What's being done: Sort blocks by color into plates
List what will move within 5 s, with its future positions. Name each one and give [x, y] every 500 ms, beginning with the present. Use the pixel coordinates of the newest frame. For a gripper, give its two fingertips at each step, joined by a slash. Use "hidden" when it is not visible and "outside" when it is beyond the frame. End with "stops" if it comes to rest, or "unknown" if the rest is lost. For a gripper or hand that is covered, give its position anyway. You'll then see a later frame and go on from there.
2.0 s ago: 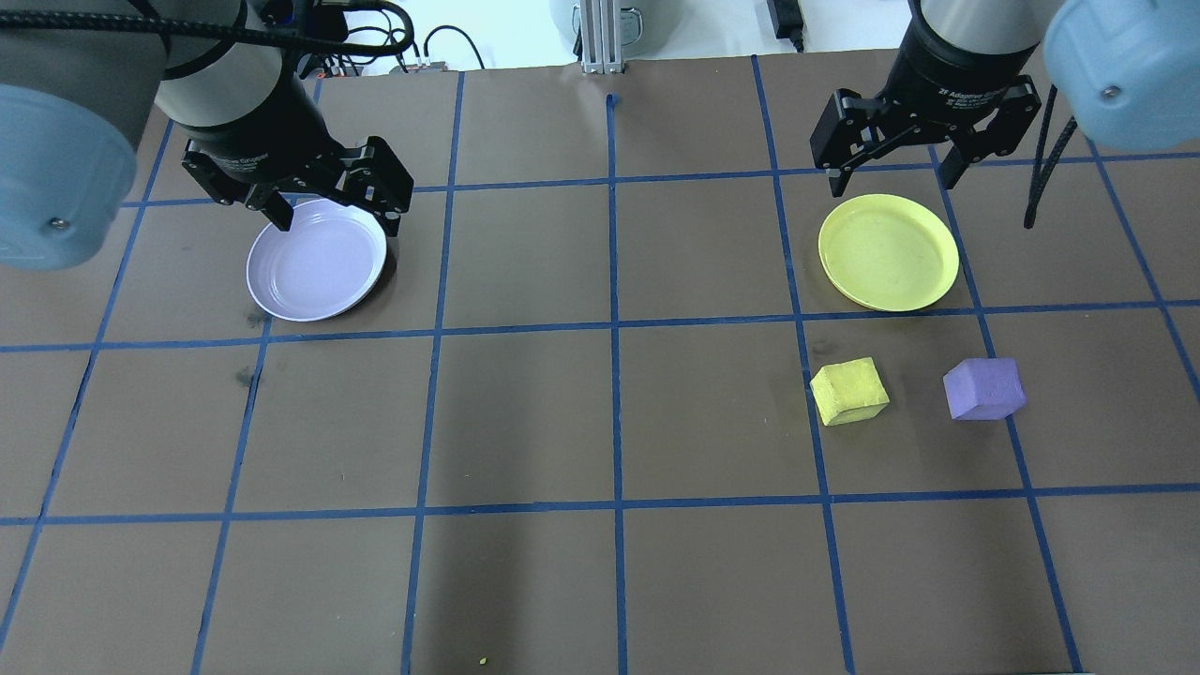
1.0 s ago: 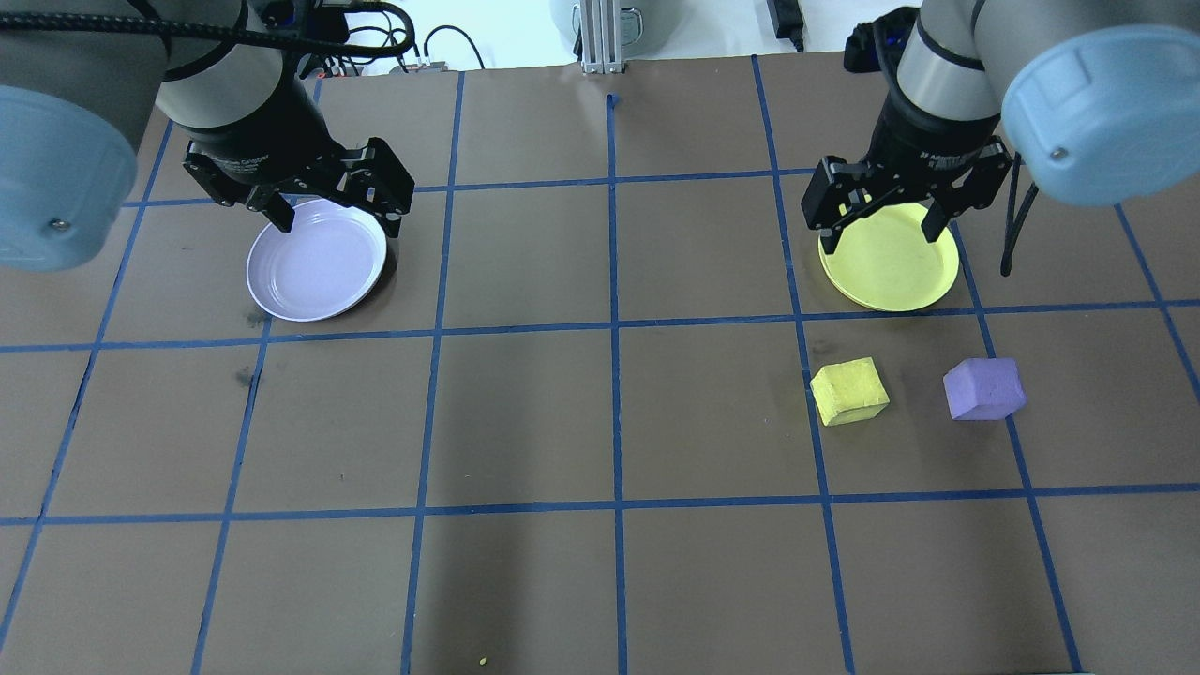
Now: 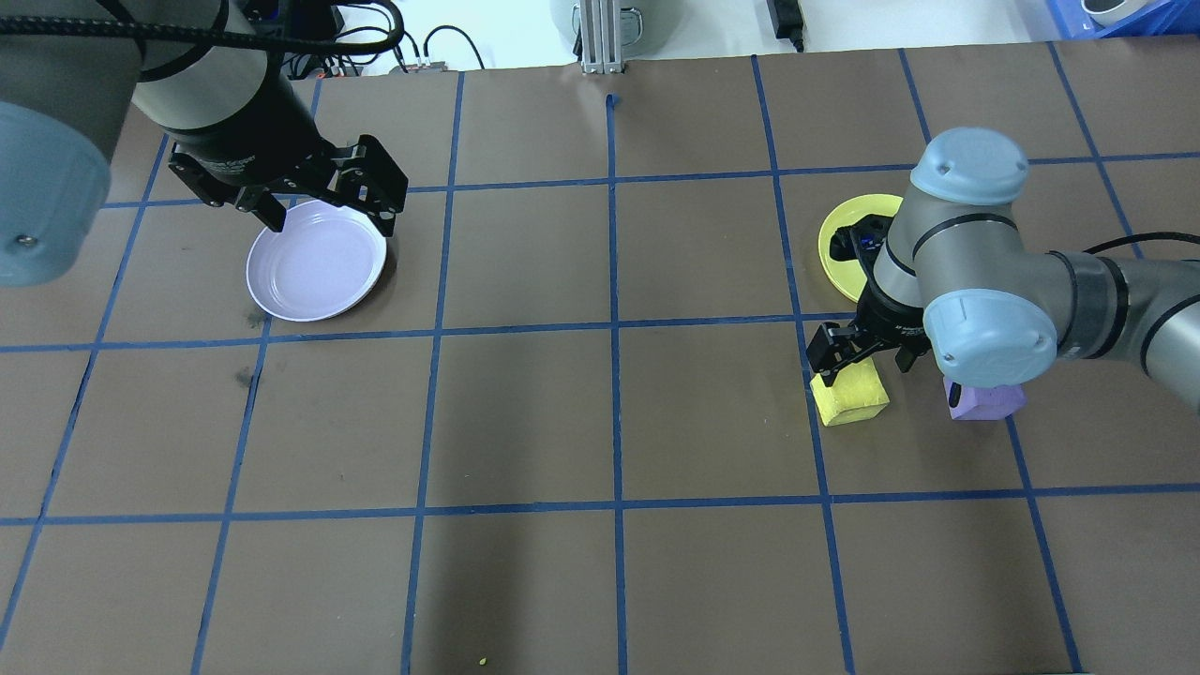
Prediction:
yellow block: [849, 390] [851, 392] [870, 347] [905, 264] [908, 241] [898, 244] [887, 245] stops
purple block: [984, 388] [984, 388] [984, 388] [984, 388] [984, 388] [984, 388] [984, 388] [982, 390] [979, 393] [981, 393] [917, 382]
right gripper: [827, 384]/[904, 369] [823, 401]/[889, 388] [845, 352]/[905, 333] [881, 268]/[940, 251] [887, 243]/[943, 231] [888, 246]/[950, 236] [919, 247]/[991, 242] [939, 324]/[1011, 317] [948, 390]/[1018, 375] [955, 399]/[1020, 380] [892, 385]/[957, 370]

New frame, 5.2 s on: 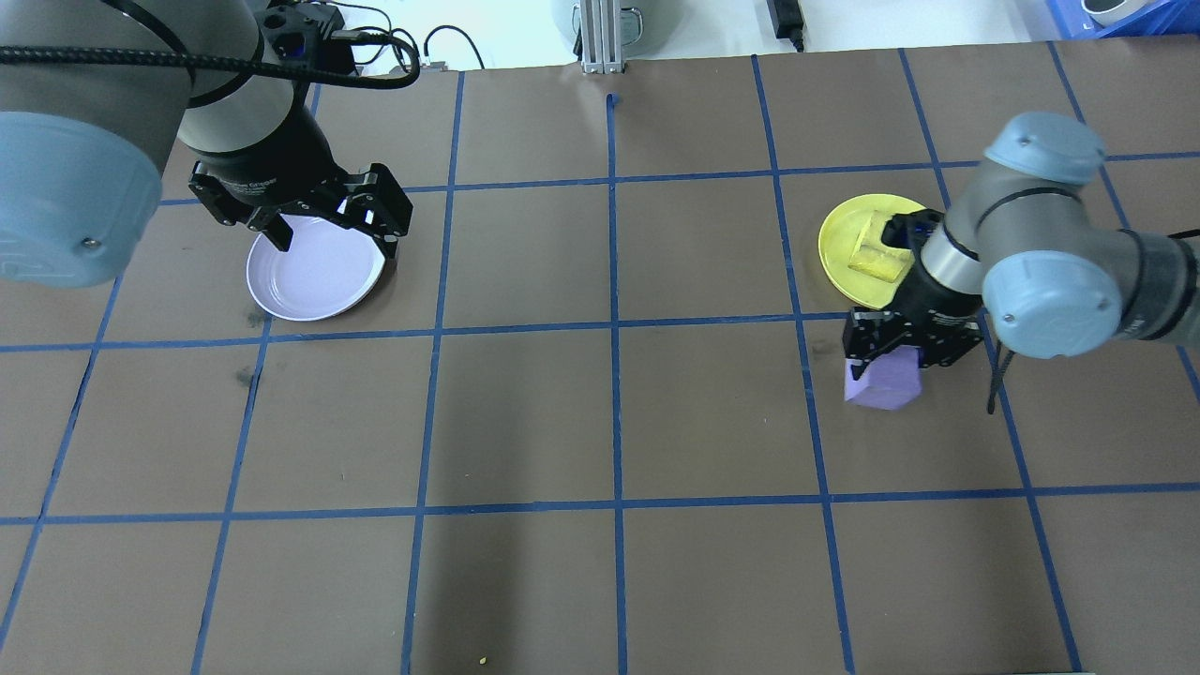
purple block: [883, 377] [705, 351] [572, 364] [566, 383] stops
left gripper: [283, 249]/[390, 257] [281, 249]/[388, 257] [283, 251]/[388, 257] [283, 251]/[390, 257] [294, 249]/[399, 255] [357, 267]/[458, 258] [446, 304]/[537, 281] [517, 347]/[599, 320] [517, 377]/[595, 351] [526, 394]/[599, 370] [548, 392]/[604, 374]
right gripper: [857, 377]/[924, 366] [677, 357]/[741, 343] [545, 373]/[604, 358] [536, 374]/[613, 358] [610, 322]/[688, 313] [772, 258]/[869, 256] [816, 227]/[927, 226] stops

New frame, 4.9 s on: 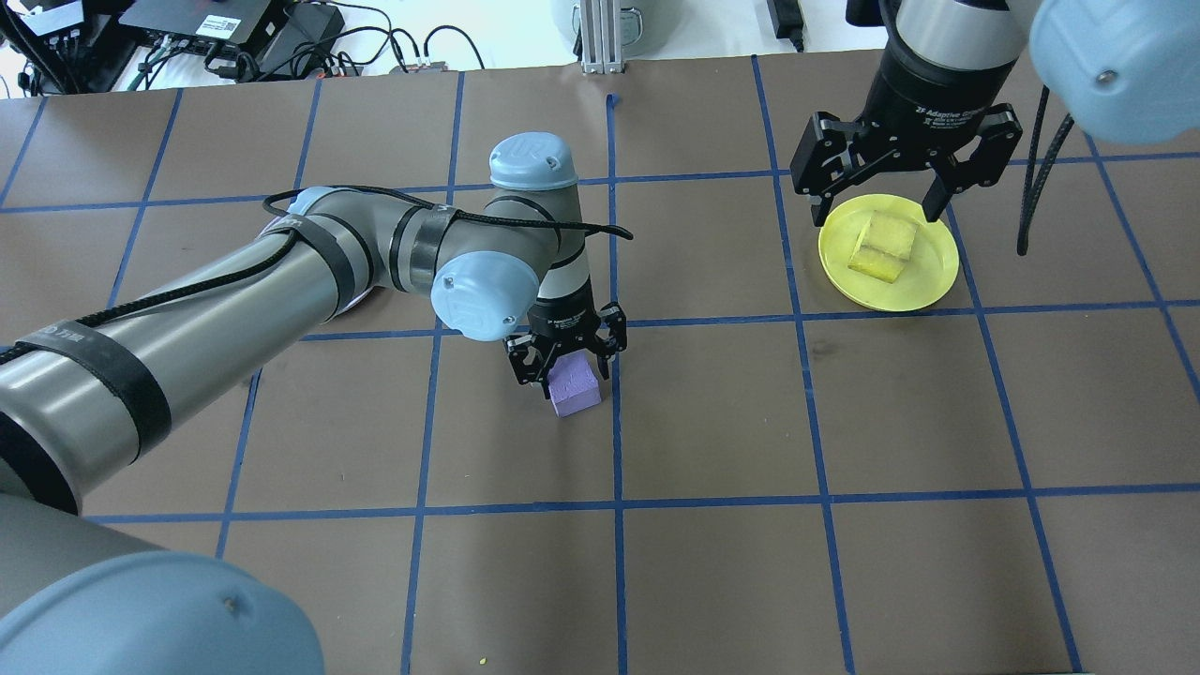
purple block: [572, 383] [575, 363] [509, 296] [382, 245] [307, 237] [295, 257] [300, 270] stops
left gripper: [547, 396]/[606, 377] [550, 370]/[597, 357] [478, 295]/[533, 299] [347, 238]/[403, 257] [273, 228]/[320, 250] [263, 248]/[309, 267] [259, 250]/[318, 261] [253, 235]/[326, 245] [249, 227]/[338, 238] [245, 225]/[348, 239] [242, 226]/[351, 242]

